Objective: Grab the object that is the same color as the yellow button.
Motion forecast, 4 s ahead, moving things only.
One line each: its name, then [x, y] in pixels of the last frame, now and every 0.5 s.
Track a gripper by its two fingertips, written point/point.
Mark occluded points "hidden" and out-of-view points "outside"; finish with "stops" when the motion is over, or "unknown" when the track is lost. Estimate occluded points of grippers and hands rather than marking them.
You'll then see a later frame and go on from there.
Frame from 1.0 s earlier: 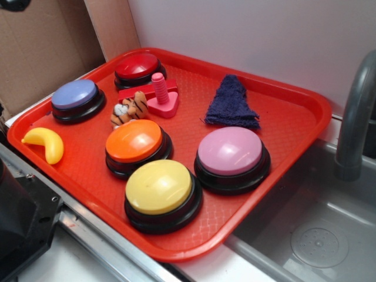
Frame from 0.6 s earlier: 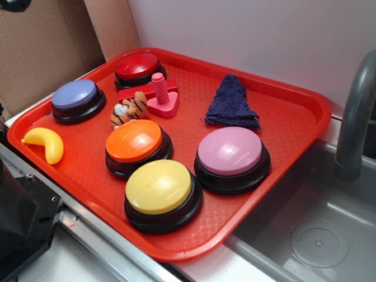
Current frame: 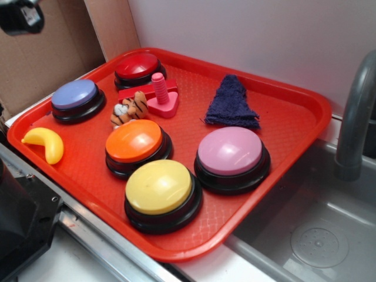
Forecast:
yellow toy banana: [46, 143] [46, 143] [46, 143] [46, 143] [47, 140] [48, 132] [50, 124] [49, 111] [43, 77]
robot's right gripper: outside/[30, 34] outside/[44, 68] [7, 109]/[56, 95] [27, 131]/[71, 117] [42, 145]/[85, 132] [49, 144]/[89, 132] [59, 141]/[84, 133] [50, 116]/[75, 108] [51, 74]/[76, 73]

